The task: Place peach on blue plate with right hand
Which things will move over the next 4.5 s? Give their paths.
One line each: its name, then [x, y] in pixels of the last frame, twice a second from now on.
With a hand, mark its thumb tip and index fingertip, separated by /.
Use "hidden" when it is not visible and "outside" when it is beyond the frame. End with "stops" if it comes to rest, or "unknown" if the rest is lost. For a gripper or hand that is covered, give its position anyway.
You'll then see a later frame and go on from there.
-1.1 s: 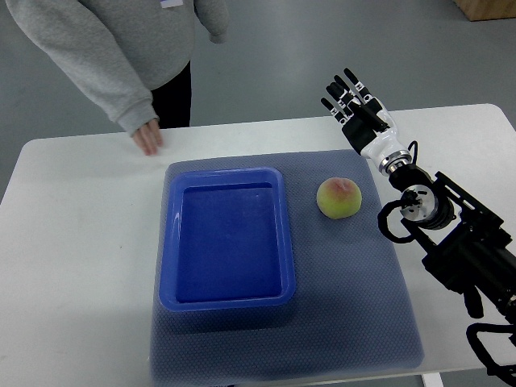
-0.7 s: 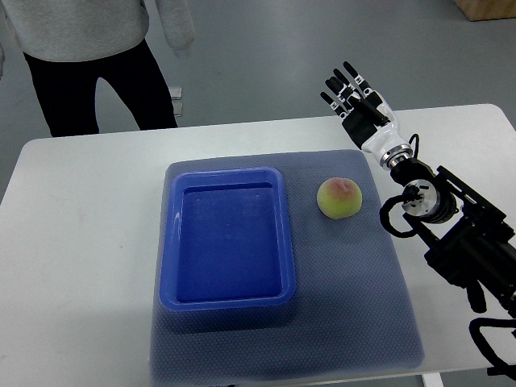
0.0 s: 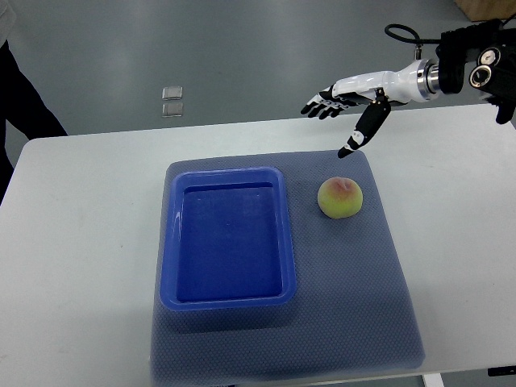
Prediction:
yellow-red peach: [339, 198] [339, 198] [339, 198] [338, 199] [337, 200] [302, 164] [268, 128] [250, 154] [237, 196] [236, 216]
right robot hand: [340, 156]/[303, 112] [377, 177]/[333, 144] [360, 200]/[319, 168] [354, 210]/[318, 179] [348, 219]/[318, 190] [315, 186]/[280, 156] [282, 153]/[243, 121] [263, 178]/[228, 145] [249, 217]/[218, 184] [250, 237]/[214, 207]

